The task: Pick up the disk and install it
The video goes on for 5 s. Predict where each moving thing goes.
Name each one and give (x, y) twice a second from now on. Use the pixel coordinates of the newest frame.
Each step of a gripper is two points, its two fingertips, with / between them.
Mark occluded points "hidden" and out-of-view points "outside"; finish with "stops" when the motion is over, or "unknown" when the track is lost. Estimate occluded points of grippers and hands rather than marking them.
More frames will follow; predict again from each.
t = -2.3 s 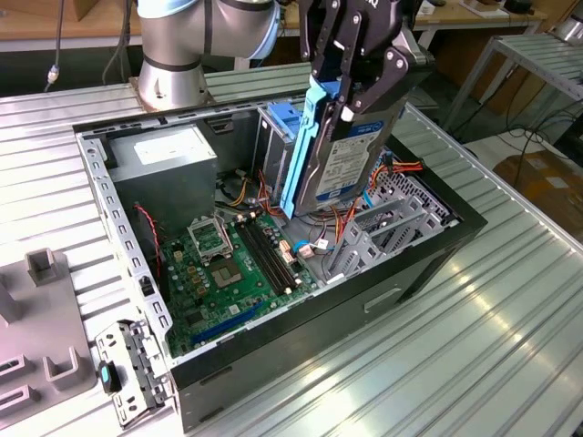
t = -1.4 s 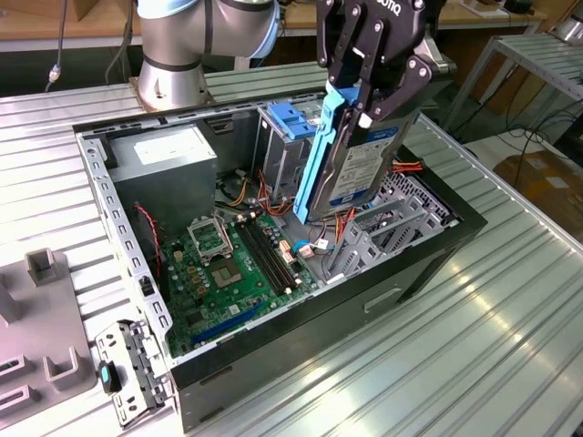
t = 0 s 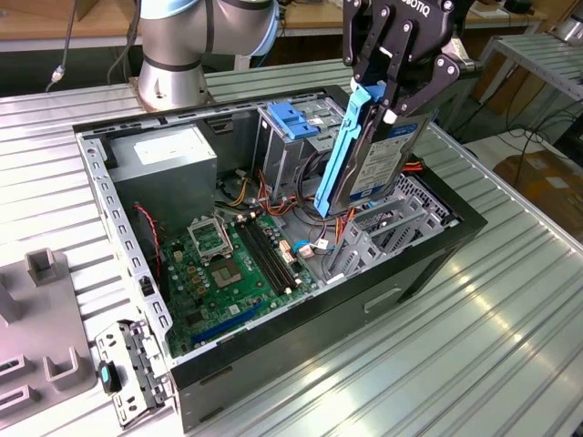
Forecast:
hard disk in blue caddy: (375, 149) (378, 151) (380, 153) (383, 155) (389, 157) (395, 159) (402, 160) (409, 162) (409, 165) stops
gripper: (361, 120)/(378, 137) (361, 120)/(378, 137) (361, 120)/(378, 137) (369, 125)/(386, 142) (382, 129)/(400, 146) (392, 131)/(409, 147) (404, 130)/(422, 145) (406, 135)/(423, 151) (405, 139)/(422, 154) stops

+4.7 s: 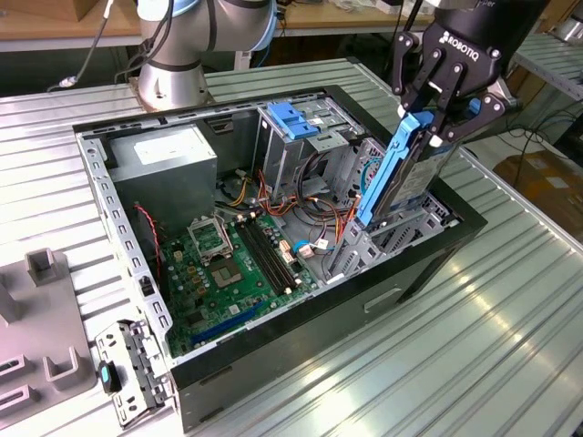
hard disk in blue caddy: (408, 166) (408, 167) (407, 168) (406, 169) (405, 170) (404, 172) (404, 175) (402, 178) stops
gripper: (404, 140)/(421, 155) (404, 140)/(420, 156) (403, 142)/(419, 157) (402, 144)/(418, 159) (401, 145)/(417, 161) (401, 147)/(417, 162) (399, 150)/(415, 166) (396, 156)/(412, 171) stops

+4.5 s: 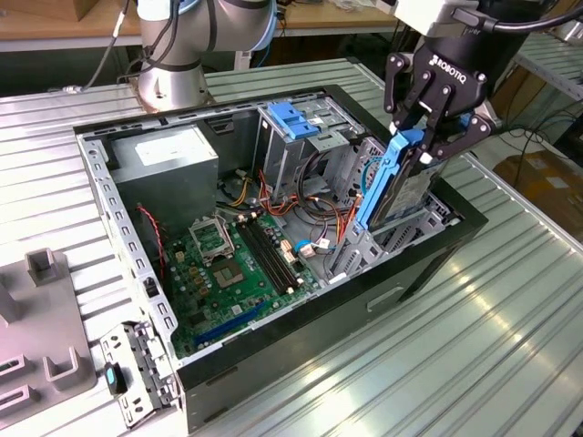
hard disk in blue caddy: (402, 178) (401, 181) (399, 184) (389, 205) (376, 233) stops
gripper: (396, 154)/(412, 170) (394, 157)/(410, 173) (391, 163)/(407, 178) (391, 164)/(406, 179) (389, 162)/(408, 181) (387, 168)/(406, 187) (394, 176)/(405, 187) (401, 187)/(401, 188) stops

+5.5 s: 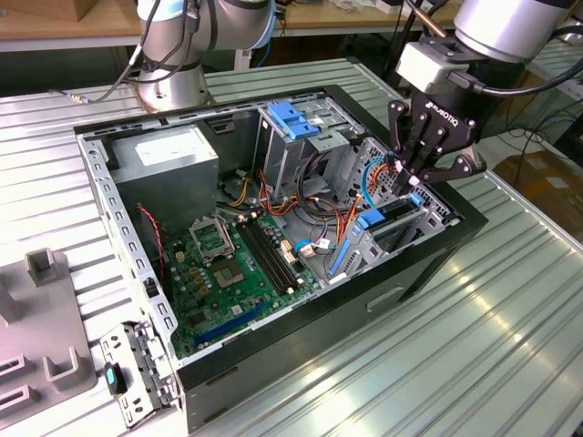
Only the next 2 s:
gripper: (401, 189)/(402, 189) (409, 186)/(409, 186) (411, 186)/(412, 186) (416, 180)/(417, 180) (418, 174)/(419, 175)

